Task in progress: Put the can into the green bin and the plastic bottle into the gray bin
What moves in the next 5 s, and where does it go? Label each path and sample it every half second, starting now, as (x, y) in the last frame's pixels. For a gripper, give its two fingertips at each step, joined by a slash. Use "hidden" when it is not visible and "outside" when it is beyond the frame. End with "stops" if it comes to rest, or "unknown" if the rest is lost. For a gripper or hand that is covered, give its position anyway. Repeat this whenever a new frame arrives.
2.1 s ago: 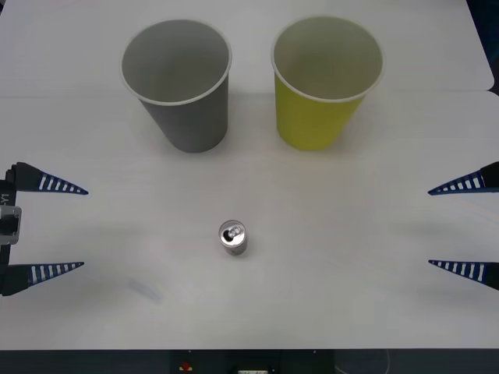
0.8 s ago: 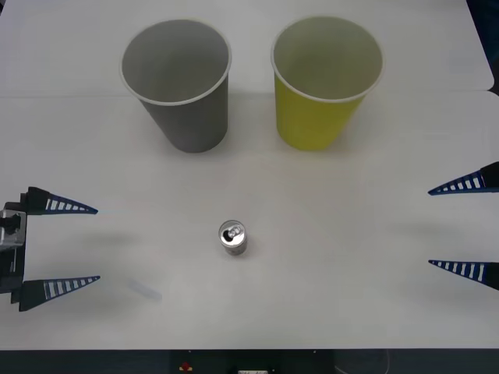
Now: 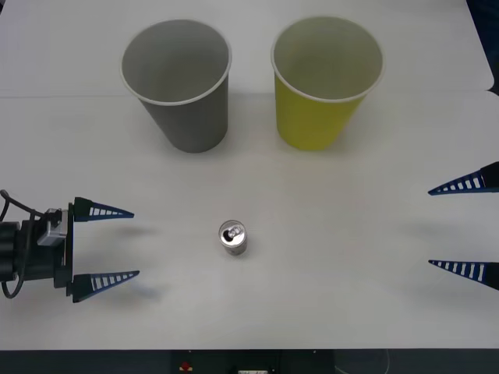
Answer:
black drink can with silver top: (233, 238) (233, 238) (233, 238) (233, 238) (233, 238) (234, 237) (236, 235) (239, 224) (242, 198) (242, 176) (241, 140)
robot's left gripper: (139, 269)/(135, 216) (171, 262)/(164, 213) (204, 262)/(196, 213) (232, 259)/(223, 211) (254, 257)/(243, 210) (253, 245)/(247, 222) (250, 236)/(249, 233) (252, 228)/(251, 225) (260, 198)/(259, 195) (258, 184)/(256, 182) (248, 148)/(246, 145)

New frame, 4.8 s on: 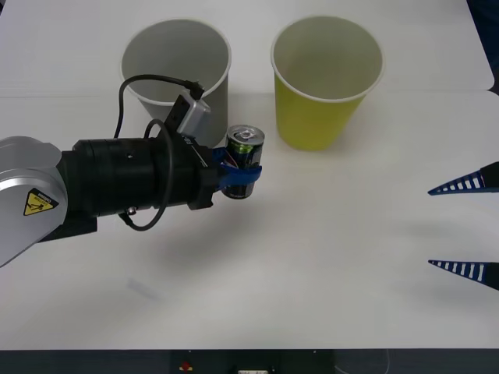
black drink can with silver top: (242, 162) (238, 107) (283, 49) (327, 29) (336, 33) (328, 89) hidden hidden hidden hidden hidden
robot's left gripper: (260, 164)/(258, 162) (250, 115)/(248, 112) (299, 49)/(296, 48) (344, 36)/(341, 35) (349, 41)/(343, 37) (369, 51)/(331, 21) (345, 79)/(313, 38) (279, 138)/(256, 85) (218, 196)/(203, 133) (168, 232)/(162, 168) (146, 245)/(142, 181)

